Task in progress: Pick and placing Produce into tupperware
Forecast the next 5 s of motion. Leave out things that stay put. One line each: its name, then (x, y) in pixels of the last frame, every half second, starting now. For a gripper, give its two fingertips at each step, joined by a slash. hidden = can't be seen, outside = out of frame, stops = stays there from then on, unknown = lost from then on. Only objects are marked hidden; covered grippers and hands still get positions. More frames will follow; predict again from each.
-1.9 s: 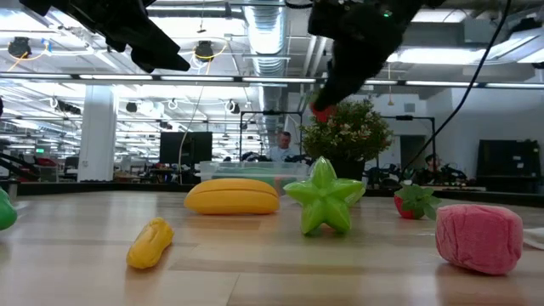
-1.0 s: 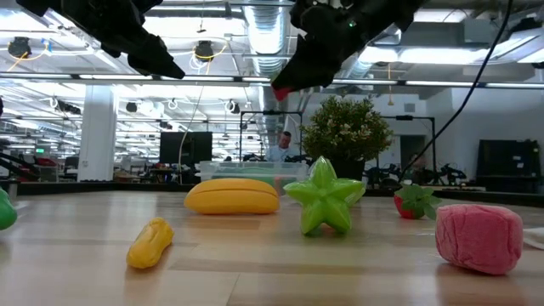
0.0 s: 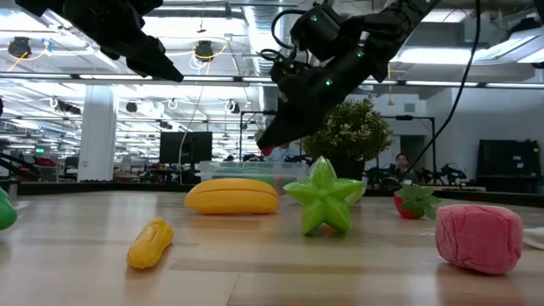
long green toy vegetable: (3, 210) (3, 210) (3, 210) (3, 210) (3, 210) (3, 210) (3, 210) (2, 210) (1, 210) (1, 210) (7, 199)
robot's left gripper: (182, 78)/(171, 67) (183, 77)/(172, 65) (181, 80)/(167, 66) (137, 121)/(108, 93) (86, 135)/(44, 103) (59, 113)/(9, 79) (18, 166)/outside outside outside outside outside
robot's right gripper: (259, 146)/(262, 147) (260, 147)/(264, 150) (301, 99)/(295, 107) (383, 61)/(366, 71) (411, 87)/(397, 88) (440, 132)/(429, 127) (440, 131)/(433, 125) (436, 130)/(430, 124) stops

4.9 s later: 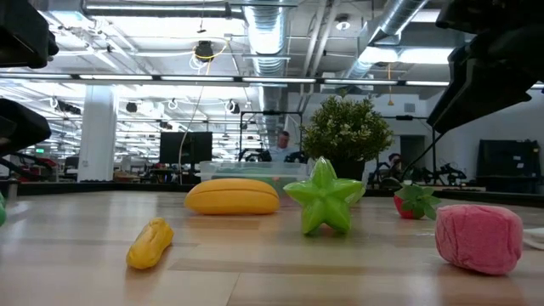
long green toy vegetable: (0, 210) (35, 156) (123, 96) (199, 83) (225, 103) (239, 121) (253, 139) (256, 156) (252, 173) stops
robot's left gripper: outside (7, 195)/outside (149, 95)/(134, 101) (215, 85)/(211, 96) (241, 104)/(238, 115) (256, 127)/(255, 134) (261, 149)/(260, 154) (264, 148)/(263, 153) (267, 145)/(264, 153) (238, 111)/(228, 110) (186, 58)/(166, 49)
robot's right gripper: (436, 129)/(430, 124) (436, 129)/(430, 124) (436, 129)/(430, 124) (436, 129)/(430, 124) (441, 141)/(435, 134) (443, 145)/(437, 137) (443, 145)/(437, 137) (443, 145)/(437, 137) (443, 144)/(437, 137) (465, 110)/(452, 113) (428, 114)/(424, 124)

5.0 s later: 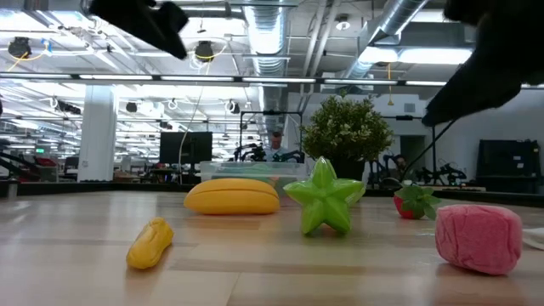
red strawberry with green leaves: (416, 202) (416, 202) (416, 202) (417, 203) (417, 203) (417, 203) (416, 202) (413, 200) (409, 197) stops
robot's left gripper: (186, 58)/(166, 49) (157, 32)/(137, 22) (158, 33)/(139, 23) stops
robot's right gripper: (428, 114)/(424, 124) (394, 184)/(406, 187) (391, 218)/(405, 214) (393, 215)/(400, 212) (392, 217)/(402, 212) (392, 217)/(402, 213) (393, 216)/(397, 210) (377, 200)/(378, 190) (380, 205)/(381, 194) stops

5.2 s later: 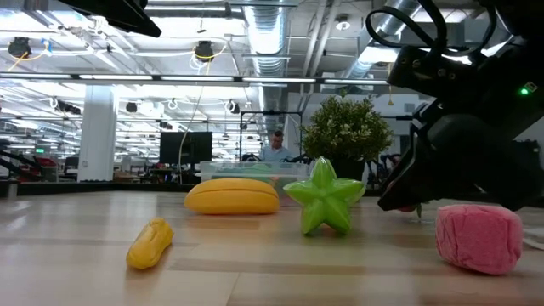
red strawberry with green leaves: (405, 195) (405, 195) (408, 197) (411, 201) stops
robot's right gripper: (382, 205)/(383, 195) (382, 205)/(383, 195) (385, 208)/(385, 198) (385, 210)/(385, 197) (397, 220)/(397, 207) stops

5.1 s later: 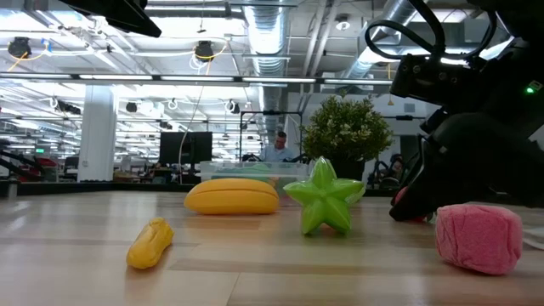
red strawberry with green leaves: (413, 203) (413, 203) (413, 203) (413, 192) (394, 163) (359, 137) (323, 118) (303, 119) (286, 126) (277, 135) (275, 139)
robot's right gripper: (399, 222)/(399, 211) (399, 222)/(399, 211) (399, 221)/(399, 211) (397, 208)/(396, 198) (378, 178)/(376, 168) (340, 146)/(339, 137) (313, 130)/(312, 121) (294, 136)/(295, 128) (275, 137)/(277, 130) (263, 137)/(266, 131) (263, 147)/(267, 142)

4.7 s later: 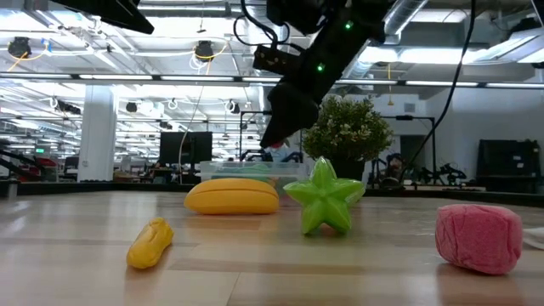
robot's left gripper: (153, 30)/(133, 22) (152, 31)/(133, 22) (152, 31)/(133, 21) (147, 27)/(124, 13) (164, 39)/(143, 28) (199, 82)/(178, 82) (228, 126)/(219, 131) (231, 167)/(228, 178) (227, 196)/(223, 210) (233, 198)/(230, 211) (233, 199)/(231, 210)
robot's right gripper: (263, 145)/(266, 140) (264, 148)/(267, 143) (265, 149)/(268, 143) (280, 157)/(279, 149) (306, 103)/(302, 99) (391, 46)/(384, 43) (481, 20)/(470, 24) (496, 8)/(484, 13) (483, 14)/(475, 18) stops

